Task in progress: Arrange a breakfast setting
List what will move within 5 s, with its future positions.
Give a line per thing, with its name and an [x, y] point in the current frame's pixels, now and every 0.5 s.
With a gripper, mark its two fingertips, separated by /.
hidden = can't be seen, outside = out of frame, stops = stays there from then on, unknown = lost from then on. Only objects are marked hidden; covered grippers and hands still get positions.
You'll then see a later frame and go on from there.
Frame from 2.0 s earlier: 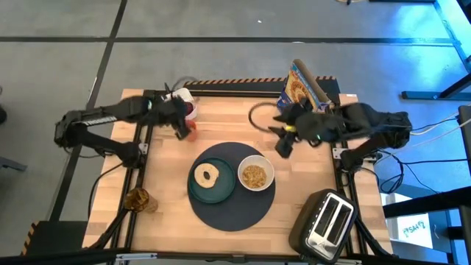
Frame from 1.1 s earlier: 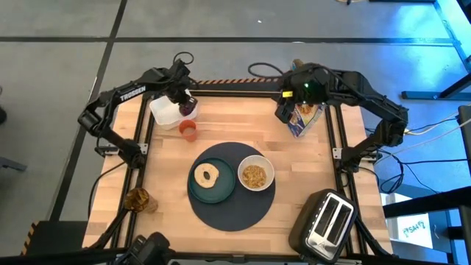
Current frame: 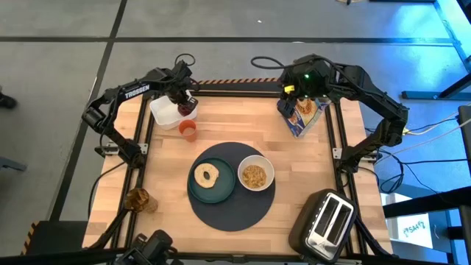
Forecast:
red apple: [186, 109] [185, 97] [201, 120] [216, 146] [228, 175] [231, 183] hidden hidden hidden [221, 183] [221, 183]
robot's left gripper: [185, 104]/[185, 104] [183, 94]/[183, 94] [195, 109]/[195, 110] [217, 146]/[217, 146] [229, 174]/[229, 174] [233, 182]/[233, 183] [223, 178]/[223, 178] [221, 179]/[221, 180] [220, 165]/[222, 172] [197, 129]/[200, 135] [181, 119]/[185, 124]
robot's right gripper: [275, 95]/[279, 87] [275, 96]/[279, 89] [270, 101]/[274, 95] [268, 117]/[271, 110] [273, 143]/[276, 135] [282, 154]/[285, 146] [282, 154]/[285, 146] [282, 154]/[285, 146] [282, 150]/[285, 142] [281, 129]/[285, 122] [283, 116]/[287, 108]

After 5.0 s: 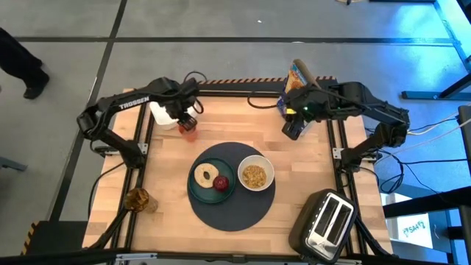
red apple: [221, 183] [221, 183] [221, 183] [221, 183] [221, 183] [221, 183] [221, 183] [221, 184] [225, 186] [229, 189] [228, 188]
small orange cup: [188, 130] [188, 131] [195, 130] [217, 133] [228, 144] stops
green plate: [212, 180] [212, 180] [212, 180] [212, 180] [212, 180] [212, 180] [212, 180] [213, 181] [217, 183] [220, 186] [220, 186]
robot's left gripper: [181, 119]/[185, 124] [182, 120]/[185, 123] [186, 125]/[187, 125] [217, 122]/[217, 122] [225, 137]/[225, 137] [225, 138]/[226, 141] [196, 136]/[199, 141] [184, 160]/[188, 164] [193, 169]/[198, 172] [181, 166]/[185, 170] [149, 192]/[148, 196]
robot's right gripper: [283, 116]/[287, 108] [278, 107]/[282, 100] [277, 107]/[281, 100] [272, 104]/[276, 97] [284, 116]/[288, 110] [283, 118]/[288, 111] [284, 121]/[288, 115] [281, 121]/[286, 114] [281, 126]/[285, 119] [279, 126]/[284, 119] [278, 128]/[282, 121]

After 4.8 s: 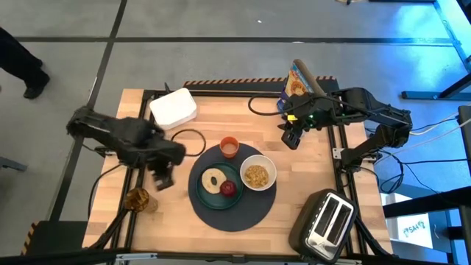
wooden utensil holder: [141, 201] [141, 201] [141, 201] [141, 201] [140, 200] [141, 203] [144, 209] stops
metal spoon: [135, 201] hidden hidden hidden hidden hidden [158, 191] [190, 198] [225, 202] [234, 200] [233, 195]
robot's left gripper: [164, 176]/[166, 180] [133, 204]/[132, 208] [131, 209]/[129, 213] [129, 210]/[129, 211] [121, 206]/[121, 207] [110, 212]/[110, 212] [123, 201]/[123, 201] [165, 194]/[165, 195] [199, 203]/[199, 203] [208, 194]/[208, 194] [210, 188]/[210, 188]
robot's right gripper: [278, 126]/[282, 119] [277, 131]/[281, 123] [277, 132]/[281, 125] [278, 142]/[281, 134] [274, 141]/[277, 133] [271, 140]/[274, 133] [272, 141]/[275, 133] [241, 169]/[240, 161] [242, 204]/[238, 199] [245, 208]/[243, 203] [247, 210]/[247, 209]

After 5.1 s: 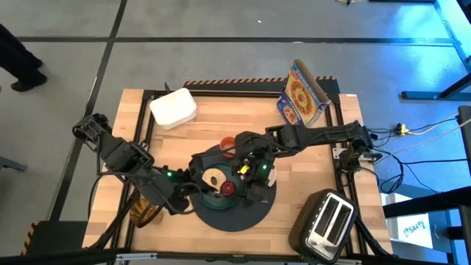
metal spoon: [232, 194] [219, 174] [214, 135] [197, 125] [194, 129] [203, 125] [207, 130] [203, 131] stops
robot's left gripper: [211, 185]/[211, 186] [196, 163]/[194, 172] [177, 142]/[181, 149] [183, 135]/[189, 141] [201, 173]/[201, 183] [210, 189]/[209, 196] [212, 167]/[212, 172] [204, 147]/[203, 152] [205, 137]/[205, 142] [203, 130]/[202, 135] [204, 130]/[204, 130]
robot's right gripper: [245, 209]/[245, 208] [230, 184]/[230, 183] [225, 144]/[225, 144] [210, 134]/[210, 134] [208, 137]/[208, 137] [217, 135]/[217, 135] [223, 137]/[223, 137] [211, 137]/[211, 137] [209, 141]/[209, 141] stops

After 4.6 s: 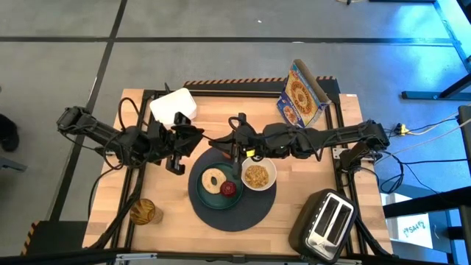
metal spoon: [201, 136] [202, 132] [202, 129] [199, 142] [195, 154] [195, 163] [194, 172] [194, 175] [196, 181] stops
robot's left gripper: [203, 130]/[202, 134] [205, 130]/[205, 130] [202, 124]/[202, 124] [202, 136]/[202, 136] [193, 148]/[193, 148] [194, 161]/[194, 161] [197, 166]/[197, 166] [195, 170]/[196, 170] [198, 177]/[198, 177] [198, 178]/[201, 177] [200, 164]/[201, 164]
robot's right gripper: [209, 142]/[209, 142] [211, 141]/[212, 140] [229, 148]/[232, 138] [242, 137]/[245, 127] [246, 134]/[249, 124] [252, 132]/[256, 123] [252, 132]/[256, 123] [255, 134]/[259, 125] [255, 135]/[259, 126] [256, 137]/[259, 128] [267, 119]/[270, 111]

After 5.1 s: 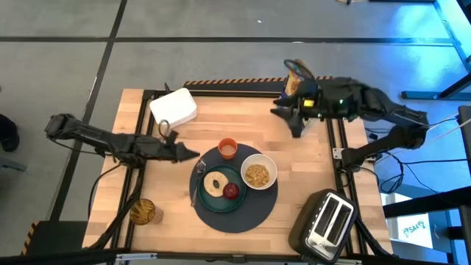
robot's left gripper: [200, 156]/[200, 155] [211, 128]/[211, 131] [217, 104]/[217, 104] [207, 125]/[207, 125] [180, 140]/[180, 140] [174, 145]/[174, 145] [179, 146]/[179, 146] [183, 144]/[183, 144] [188, 146]/[188, 146] [183, 149]/[183, 149] [185, 153]/[185, 153]
robot's right gripper: [270, 114]/[273, 106] [258, 117]/[258, 117] [269, 117]/[269, 117] [272, 128]/[272, 128] [289, 136]/[289, 136] [296, 143]/[296, 143] [297, 153]/[297, 153] [296, 156]/[296, 156] stops

